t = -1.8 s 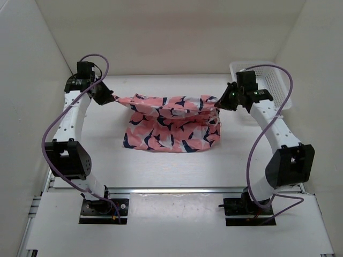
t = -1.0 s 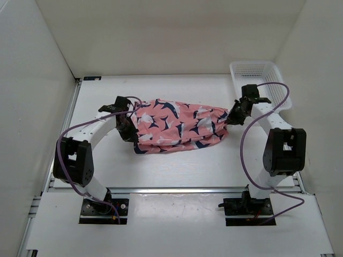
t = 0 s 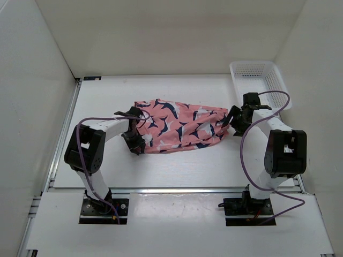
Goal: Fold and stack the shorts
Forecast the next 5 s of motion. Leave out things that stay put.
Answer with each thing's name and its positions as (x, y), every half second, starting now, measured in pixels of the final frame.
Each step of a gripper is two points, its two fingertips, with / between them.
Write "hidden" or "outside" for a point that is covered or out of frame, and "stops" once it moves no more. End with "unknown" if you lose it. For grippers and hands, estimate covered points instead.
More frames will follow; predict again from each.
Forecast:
robot's left gripper: (139, 154)/(143, 152) (141, 151)/(141, 151) (140, 151)/(140, 151) (139, 150)/(139, 150) stops
robot's right gripper: (222, 127)/(233, 134) (222, 128)/(227, 131) (225, 128)/(225, 128) (226, 128)/(231, 131) (228, 127)/(228, 127) (223, 123)/(233, 128) (224, 124)/(224, 124) (228, 118)/(228, 118) (232, 129)/(232, 129) (226, 132)/(233, 136) (220, 135)/(223, 137)

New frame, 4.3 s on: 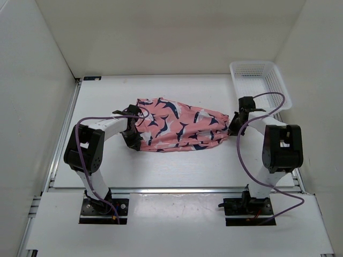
pink shark-print shorts: (177, 126) (175, 126) (174, 131) (173, 137) (173, 138) (173, 138) (173, 138) (172, 138) (172, 138) (173, 137) (174, 134)
robot's left gripper: (138, 149)/(138, 149) (137, 150)/(137, 150) (134, 152)/(134, 152) (124, 151)/(133, 147) (148, 116)/(148, 116) (156, 125)/(156, 125) (152, 116)/(152, 116) (149, 127)/(149, 127) (145, 128)/(145, 128) (124, 138)/(124, 138) (133, 140)/(133, 140)
robot's right gripper: (229, 134)/(231, 134) (222, 132)/(228, 136) (222, 138)/(222, 138) (222, 148)/(236, 156) (208, 120)/(208, 120) (205, 129)/(205, 129) (218, 111)/(228, 115) (217, 138)/(229, 143) (221, 139)/(221, 139) (224, 136)/(224, 136) (219, 121)/(219, 121)

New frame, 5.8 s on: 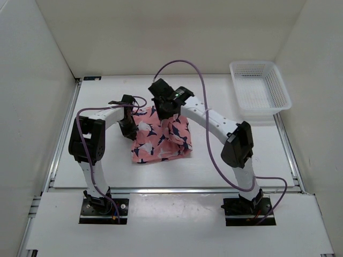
pink shark-print shorts: (161, 136) (158, 136) (156, 136) (156, 135) (156, 135) (156, 135) (152, 136) (146, 137) (143, 137) (147, 137) (152, 138)
robot's left gripper: (134, 139)/(134, 139) (134, 139)/(134, 139) (134, 139)/(134, 139) (131, 136)/(131, 136) (138, 127)/(149, 125) (144, 132)/(144, 132) (139, 122)/(139, 122) (133, 129)/(133, 129) (129, 128)/(129, 128) (131, 129)/(131, 129) (137, 134)/(137, 134)
robot's right gripper: (163, 117)/(163, 117) (152, 122)/(152, 122) (139, 122)/(151, 120) (159, 120)/(159, 120) (174, 125)/(180, 125) (181, 125)/(187, 124) (184, 121)/(191, 121) (166, 135)/(180, 134) (159, 136)/(168, 136) (167, 136)/(167, 136) (176, 136)/(189, 136)

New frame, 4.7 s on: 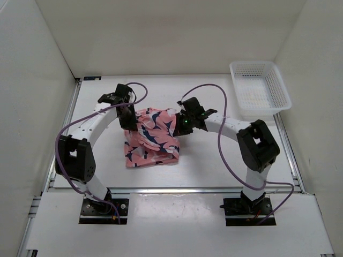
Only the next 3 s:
robot's left gripper: (136, 130)/(136, 130) (137, 139)/(138, 138) (134, 123)/(134, 123) (137, 127)/(137, 127) (141, 129)/(141, 129) (118, 102)/(135, 97) unknown
robot's right gripper: (174, 135)/(174, 135) (183, 137)/(188, 137) (173, 146)/(173, 146) (176, 122)/(176, 122) (173, 122)/(173, 122) (191, 94)/(209, 95) unknown

